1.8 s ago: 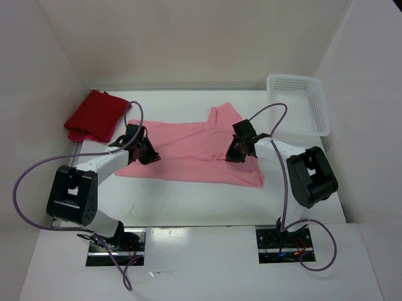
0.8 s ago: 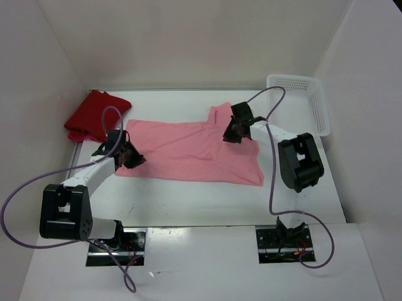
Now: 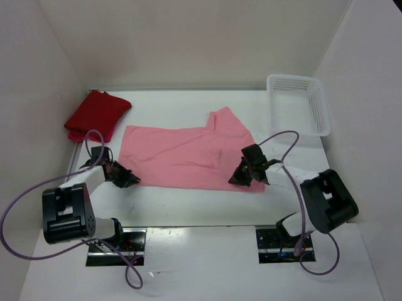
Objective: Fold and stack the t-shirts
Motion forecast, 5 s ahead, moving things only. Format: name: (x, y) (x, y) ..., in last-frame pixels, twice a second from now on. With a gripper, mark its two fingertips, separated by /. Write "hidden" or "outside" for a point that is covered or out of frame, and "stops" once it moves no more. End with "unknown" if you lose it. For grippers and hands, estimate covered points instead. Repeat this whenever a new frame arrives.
pink t-shirt: (194, 156) (195, 159) (195, 160) (199, 165) stops
robot's left gripper: (138, 181)/(139, 179) (145, 160)/(145, 160) (149, 180)/(149, 180) (149, 186)/(149, 186) (136, 128)/(141, 123) (129, 137)/(135, 132) (127, 136)/(133, 133) (129, 137)/(133, 134) (131, 135)/(132, 135) (132, 137)/(132, 137) (129, 132)/(129, 132)
robot's right gripper: (230, 181)/(230, 181) (227, 175)/(227, 175) (208, 182)/(208, 182) (215, 192)/(215, 192) (209, 140)/(209, 140) (224, 107)/(225, 107) (223, 106)/(228, 108) (224, 111)/(229, 113) (224, 116)/(226, 116) (230, 121)/(230, 121) (238, 127)/(238, 127)

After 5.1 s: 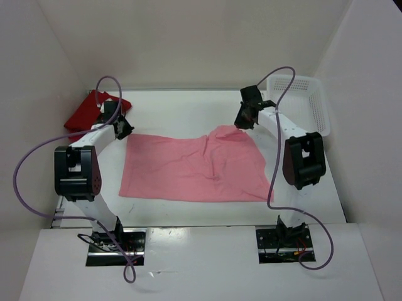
pink t-shirt: (199, 167) (195, 169) (196, 176) stops
robot's left gripper: (129, 132)/(129, 132) (125, 134)/(125, 134) (125, 148)/(125, 148) (124, 155)/(124, 155) (122, 154)/(127, 150) (147, 154)/(151, 152) (149, 162)/(153, 160) (149, 161)/(153, 160) (149, 161)/(153, 160) (151, 150)/(155, 148) (151, 157)/(154, 155)
robot's right gripper: (238, 127)/(238, 127) (256, 145)/(256, 145) (256, 162)/(256, 162) (259, 173)/(259, 173) (260, 174)/(260, 174) (222, 163)/(224, 164) (222, 165)/(227, 166) (221, 168)/(223, 168) (214, 183)/(215, 183) (223, 164)/(223, 164) (263, 150)/(266, 153)

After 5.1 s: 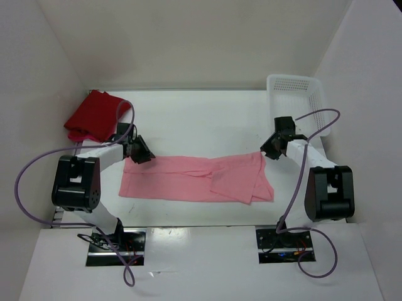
pink t-shirt: (197, 178) (197, 178) (196, 176) (196, 176) (195, 176) (182, 157) (173, 143) (173, 143) (173, 143) (191, 161) (194, 163)
robot's left gripper: (151, 158)/(154, 156) (148, 161)/(151, 158) (142, 161)/(145, 158) (146, 156)/(149, 153) (149, 146)/(151, 144) (146, 146)/(150, 144) (148, 137)/(152, 134) (145, 137)/(151, 133) (146, 140)/(153, 136) (162, 129)/(170, 126) (185, 118)/(190, 117)
robot's right gripper: (263, 151)/(266, 154) (259, 156)/(260, 156) (267, 153)/(268, 154) (249, 149)/(249, 149) (222, 164)/(222, 164) (187, 115)/(188, 116) (176, 138)/(181, 140) (163, 180)/(171, 182) (162, 175)/(162, 175) (205, 198)/(206, 198) (210, 187)/(214, 189)

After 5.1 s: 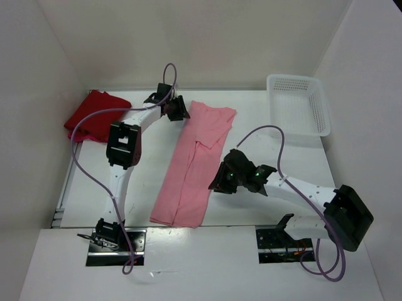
pink t-shirt: (194, 163) (195, 162) (186, 156) (185, 156) (185, 156) (190, 155) (190, 155) (190, 155) (190, 155) (190, 154) (190, 141)
robot's left gripper: (184, 119)/(190, 118) (191, 114)/(191, 114) (153, 115)/(163, 108) (149, 169)/(155, 165) (156, 190)/(161, 187) (166, 202)/(173, 199) (163, 215)/(172, 211) (163, 214)/(170, 210) (170, 210)/(171, 210) (172, 202)/(172, 202) (167, 160)/(167, 160)
robot's right gripper: (210, 187)/(214, 189) (217, 187)/(221, 190) (216, 190)/(222, 193) (201, 206)/(210, 208) (201, 208)/(201, 208) (214, 200)/(219, 202) (212, 203)/(218, 206) (211, 207)/(216, 209) (213, 207)/(213, 208) (211, 200)/(211, 200) (211, 155)/(211, 155)

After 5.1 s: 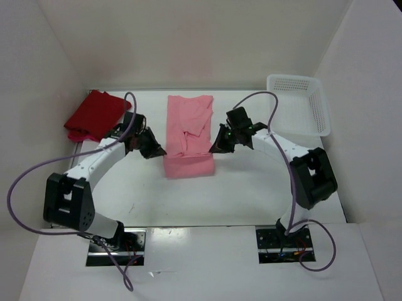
pink t-shirt: (190, 137) (190, 131) (190, 131) (190, 131) (190, 131) (189, 131) (189, 131) (189, 131) (190, 135) (192, 144) (193, 149)
robot's left gripper: (166, 154)/(166, 154) (168, 134)/(168, 134) (161, 122)/(170, 117) (185, 157)/(191, 154) (179, 163)/(185, 159) (167, 157)/(175, 151) (162, 168)/(168, 162) (166, 166)/(169, 163) (166, 164)/(166, 164) (163, 184)/(163, 184) (162, 144)/(162, 144)
robot's right gripper: (211, 151)/(211, 151) (212, 130)/(212, 130) (210, 126)/(213, 128) (199, 140)/(199, 140) (189, 134)/(189, 134) (192, 127)/(192, 127) (208, 152)/(213, 154) (208, 162)/(213, 164) (211, 163)/(211, 163) (215, 186)/(215, 186) (219, 141)/(219, 141)

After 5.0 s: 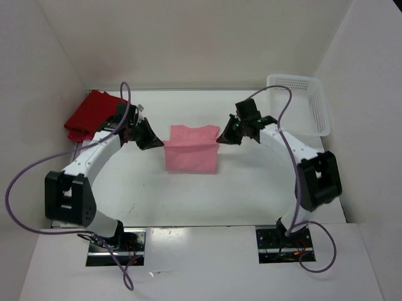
pink t-shirt: (193, 149) (195, 140) (196, 137) (196, 137) (195, 137) (195, 137) (200, 137) (205, 137) (145, 116) (91, 109) (88, 110)
robot's left gripper: (162, 144)/(162, 144) (169, 123)/(169, 123) (158, 119)/(166, 114) (187, 147)/(194, 144) (179, 153)/(186, 149) (157, 140)/(169, 134) (169, 135)/(179, 130) (193, 125)/(193, 125) (128, 70)/(128, 70) (91, 140)/(96, 123) (91, 130)/(96, 111)
robot's right gripper: (219, 141)/(219, 141) (219, 123)/(219, 123) (218, 118)/(221, 119) (210, 121)/(210, 121) (198, 121)/(198, 121) (202, 116)/(207, 118) (215, 127)/(221, 129) (219, 136)/(224, 139) (221, 142)/(227, 145) (220, 149)/(225, 152) (220, 156)/(226, 159)

